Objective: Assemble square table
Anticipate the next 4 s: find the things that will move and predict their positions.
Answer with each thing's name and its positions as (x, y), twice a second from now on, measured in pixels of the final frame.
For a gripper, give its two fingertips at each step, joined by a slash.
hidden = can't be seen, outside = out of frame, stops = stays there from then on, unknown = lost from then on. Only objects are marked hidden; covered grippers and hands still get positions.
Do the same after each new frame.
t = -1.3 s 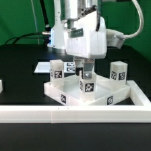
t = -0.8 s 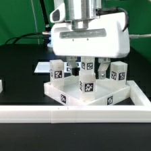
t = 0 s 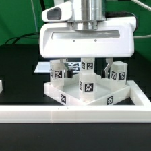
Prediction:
white table leg with markers: (87, 86) (87, 86) (87, 86) (85, 86) (85, 86) (86, 86) (85, 86) (81, 85) (81, 85)
gripper: (72, 77)/(100, 77) (72, 79)/(100, 78) (77, 79)/(94, 78) (79, 79)/(91, 78) (78, 78)/(91, 79) (80, 78)/(91, 79) (82, 76)/(88, 79) (79, 75)/(91, 79) (76, 75)/(95, 79)

